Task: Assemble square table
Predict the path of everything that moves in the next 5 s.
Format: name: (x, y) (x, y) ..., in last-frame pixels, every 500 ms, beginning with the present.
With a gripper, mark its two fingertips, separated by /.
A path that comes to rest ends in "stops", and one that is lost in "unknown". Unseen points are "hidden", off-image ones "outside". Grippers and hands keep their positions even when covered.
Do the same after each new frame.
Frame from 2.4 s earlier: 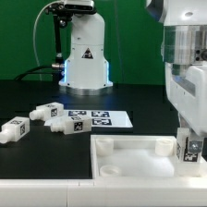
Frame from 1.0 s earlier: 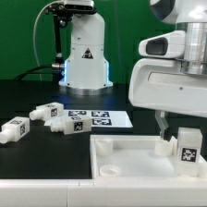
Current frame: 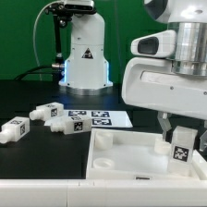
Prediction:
gripper: (175, 142)/(196, 147) (171, 142)/(199, 148) (167, 110)/outside (153, 107)/(200, 112) (124, 97)/(167, 101) (101, 102)/(138, 105) (94, 105)/(128, 109) (68, 111)/(96, 116) (64, 111)/(88, 116) (70, 112)/(101, 115) (65, 113)/(100, 114)

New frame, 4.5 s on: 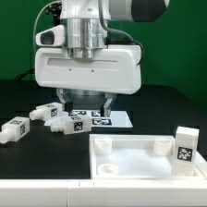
white table leg with tags: (73, 125) (73, 125) (73, 125) (73, 125) (73, 125) (73, 125) (73, 125) (72, 125) (73, 123) (85, 124) (76, 125)
gripper: (70, 112)/(101, 115) (65, 113)/(100, 114) (71, 115)/(100, 112) (67, 118)/(90, 110) (69, 120)/(82, 111) (87, 115)/(85, 108) (84, 123)/(81, 113) (74, 130)/(73, 119) (73, 126)/(75, 122) (81, 125)/(92, 124) (69, 124)/(82, 125)

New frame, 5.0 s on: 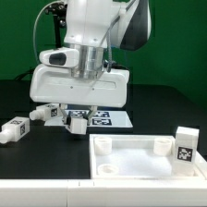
white table leg with tags: (76, 125) (82, 125) (80, 127) (80, 127) (80, 127) (80, 127) (80, 127) (80, 127) (80, 127) (80, 127) (88, 111)
gripper: (69, 124)/(82, 125) (75, 124)/(89, 126) (68, 124)/(97, 127) (63, 119)/(94, 120) (67, 120)/(98, 119) (61, 116)/(92, 119) (63, 121)/(94, 121) (65, 123)/(96, 122) (65, 128)/(95, 129) (72, 128)/(86, 128) (88, 98)/(103, 97)

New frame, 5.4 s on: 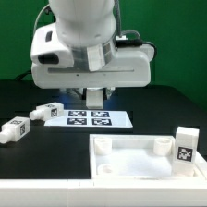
white table leg with tags: (95, 98) (101, 92) (104, 87) (100, 92) (96, 106) (102, 106) (111, 122) (112, 139) (112, 143) (112, 147) (111, 147)
gripper: (87, 99)/(102, 98) (98, 77)/(116, 76) (98, 77)/(116, 76) (86, 74)/(105, 74) (89, 91)/(109, 91) (89, 90)/(109, 89) (100, 108)/(121, 108) (101, 125)/(121, 125) (100, 127)/(120, 127) (102, 136)/(122, 137) (99, 137)/(124, 138)

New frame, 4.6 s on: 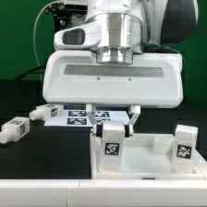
white table leg with tags: (185, 149) (185, 149) (185, 149) (185, 149) (186, 149) (187, 151) (188, 152) stops
gripper: (102, 137)/(122, 137) (94, 135)/(128, 135) (95, 132)/(140, 129) (101, 137)/(127, 135) (100, 138)/(119, 139) (105, 139)/(115, 144) (101, 137)/(118, 147) (94, 139)/(133, 146) (92, 143)/(138, 142) (104, 143)/(126, 143) (107, 143)/(123, 147)

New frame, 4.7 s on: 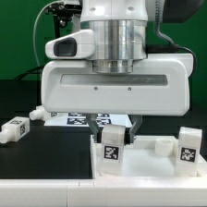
gripper: (104, 143)/(124, 144) (111, 143)/(120, 148) (106, 142)/(127, 150) (95, 142)/(137, 147) (95, 142)/(134, 144) (106, 142)/(124, 146) (114, 142)/(119, 148) (115, 141)/(121, 150) (105, 140)/(137, 150) (96, 142)/(140, 146) (105, 143)/(123, 146)

